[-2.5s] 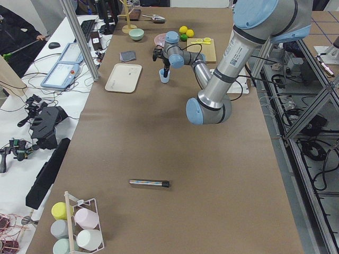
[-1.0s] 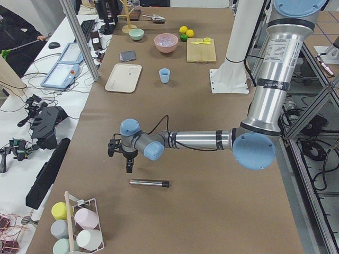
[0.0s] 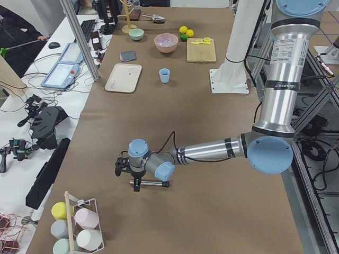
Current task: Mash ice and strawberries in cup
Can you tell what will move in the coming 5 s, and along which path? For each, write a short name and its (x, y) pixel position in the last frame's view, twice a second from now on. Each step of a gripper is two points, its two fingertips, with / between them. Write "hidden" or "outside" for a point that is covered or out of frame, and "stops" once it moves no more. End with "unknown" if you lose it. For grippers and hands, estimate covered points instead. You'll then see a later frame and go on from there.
steel muddler with black tip: (150, 183) (150, 183) (150, 183) (150, 183) (145, 171) (139, 158) (134, 145) (134, 116) (134, 86) (144, 69) (156, 57)
robot's left gripper: (137, 189)/(139, 175) (137, 190)/(139, 177) (137, 190)/(139, 178) (138, 188)/(140, 178) (140, 186)/(141, 180) (137, 175)/(138, 170) (124, 145)/(126, 141) (121, 107)/(124, 103) (127, 76)/(130, 72) (142, 59)/(145, 57) (156, 51)/(159, 49)

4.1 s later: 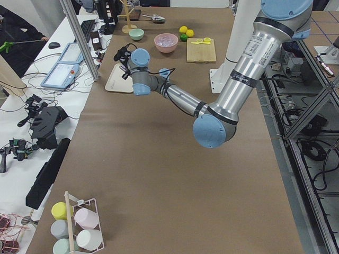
steel muddler with black tip: (135, 78) (147, 66) (159, 55) (160, 56) (162, 57) (161, 58) (161, 59) (161, 61) (162, 63) (161, 63) (160, 60)
robot's left gripper: (128, 70)/(131, 67) (148, 58)/(152, 55) (154, 48)/(157, 46) (150, 47)/(154, 45) (158, 51)/(162, 50) (161, 54)/(164, 52) (158, 53)/(162, 51) (157, 55)/(160, 54) (158, 57)/(161, 56) (156, 55)/(160, 53) (154, 52)/(157, 50)

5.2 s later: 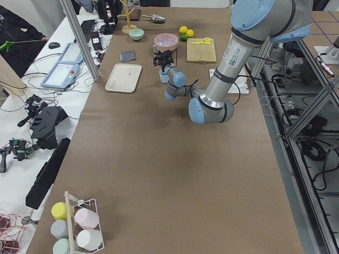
steel muddler with black tip: (159, 59) (161, 63) (159, 57) (157, 60) (154, 74) (151, 87) (144, 110) (136, 135) (133, 159) (144, 177) (151, 183)
robot's left gripper: (155, 54)/(158, 52) (158, 57)/(161, 56) (156, 50)/(159, 48) (151, 51)/(154, 48) (142, 66)/(145, 63) (143, 85)/(145, 82) (139, 103)/(141, 100) (126, 137)/(128, 133) (122, 167)/(123, 163) (135, 184)/(136, 179) (143, 189)/(144, 184)

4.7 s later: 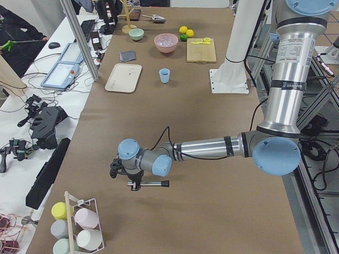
steel muddler with black tip: (148, 184) (152, 182) (156, 181) stops
robot's left gripper: (139, 187)/(140, 182) (145, 188)/(146, 183) (148, 184)/(149, 179) (148, 181)/(149, 176) (140, 176)/(144, 162) (115, 165)/(121, 149) (96, 161)/(104, 145) (102, 166)/(110, 148) (124, 166)/(130, 147) (125, 169)/(129, 151) (121, 174)/(125, 155)

